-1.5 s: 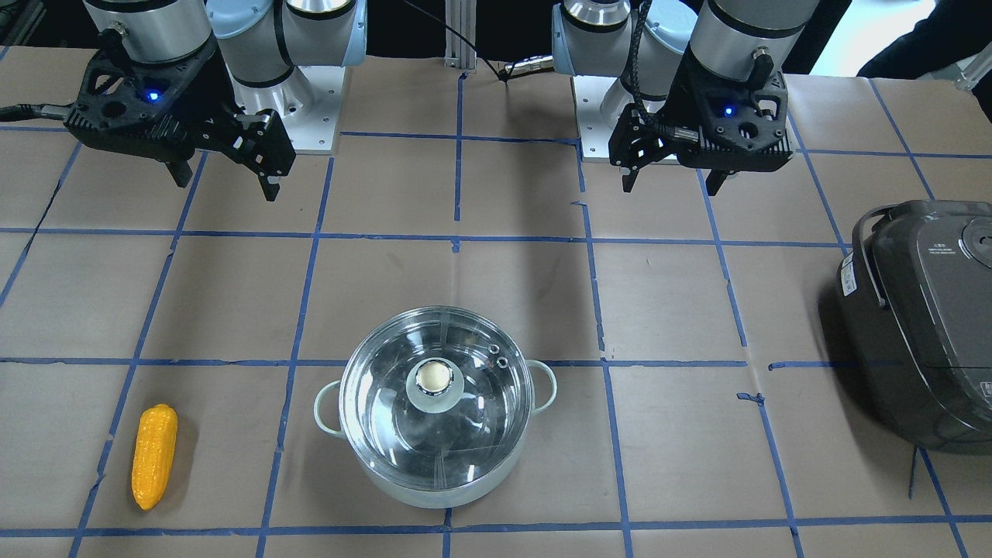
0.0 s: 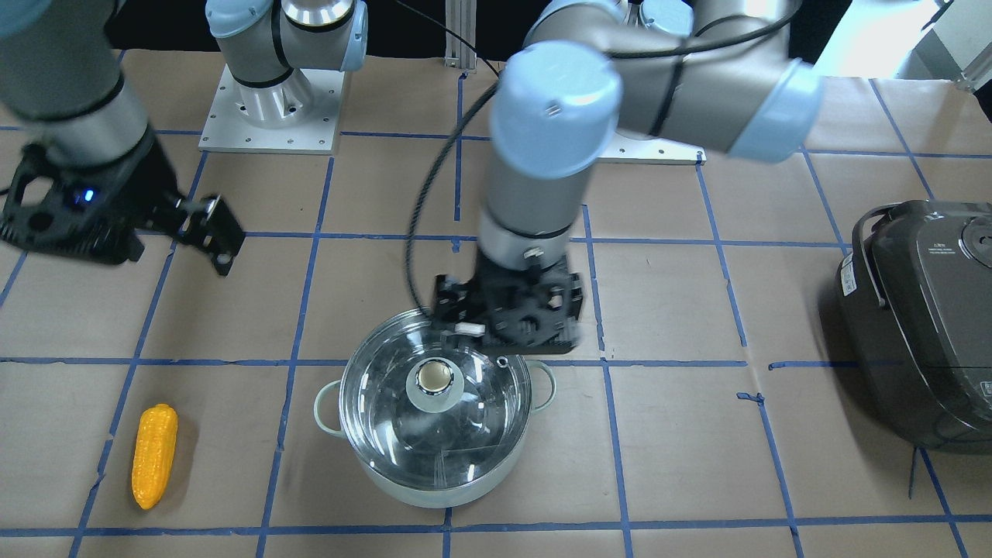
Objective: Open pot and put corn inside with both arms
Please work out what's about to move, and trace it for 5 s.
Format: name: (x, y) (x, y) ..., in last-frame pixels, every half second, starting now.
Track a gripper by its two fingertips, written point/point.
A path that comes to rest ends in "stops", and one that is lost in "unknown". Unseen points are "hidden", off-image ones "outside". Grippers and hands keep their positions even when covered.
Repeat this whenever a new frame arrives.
yellow corn cob: (153, 456) (153, 456) (153, 456) (171, 453) (258, 440) (346, 428) (404, 418) (417, 413) (430, 408) stops
glass pot lid with knob: (436, 395) (436, 395) (436, 395) (457, 397) (566, 407) (675, 416) (736, 427) (723, 440) (710, 453) stops
robot's left gripper: (539, 337)/(463, 339) (486, 365)/(413, 369) (478, 372)/(408, 379) (465, 381)/(411, 386) (468, 368)/(428, 371) (658, 376)/(616, 377) (772, 427)/(735, 429) (740, 448)/(709, 450) (745, 443)/(692, 447) (744, 370)/(676, 374) (705, 267)/(630, 263)
robot's right gripper: (228, 270)/(147, 257) (179, 421)/(111, 408) (174, 468)/(120, 462) (185, 460)/(150, 457) (166, 461)/(140, 459) (261, 434)/(230, 435) (447, 409)/(418, 410) (455, 403)/(429, 404) (455, 402)/(428, 403) (466, 392)/(406, 394) (403, 319)/(326, 316)

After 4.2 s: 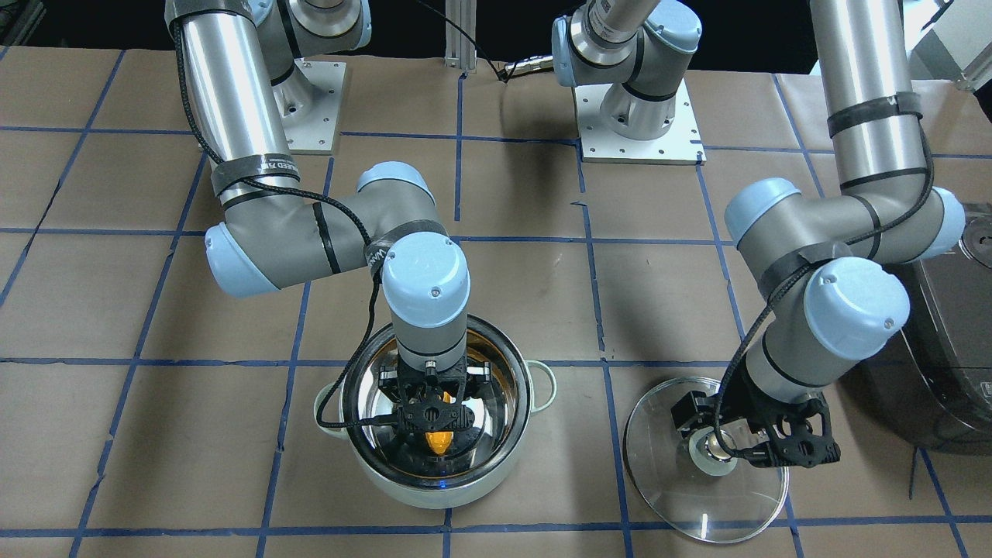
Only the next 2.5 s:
robot's left gripper: (747, 427)/(685, 431) (734, 321)/(662, 322) (688, 248)/(611, 241) (686, 223)/(608, 215) (693, 221)/(615, 214) (694, 223)/(616, 217)
robot's right gripper: (457, 402)/(423, 403) (458, 373)/(388, 374) (357, 279)/(275, 274) (279, 211)/(198, 201) (266, 197)/(181, 192) (264, 194)/(177, 192)

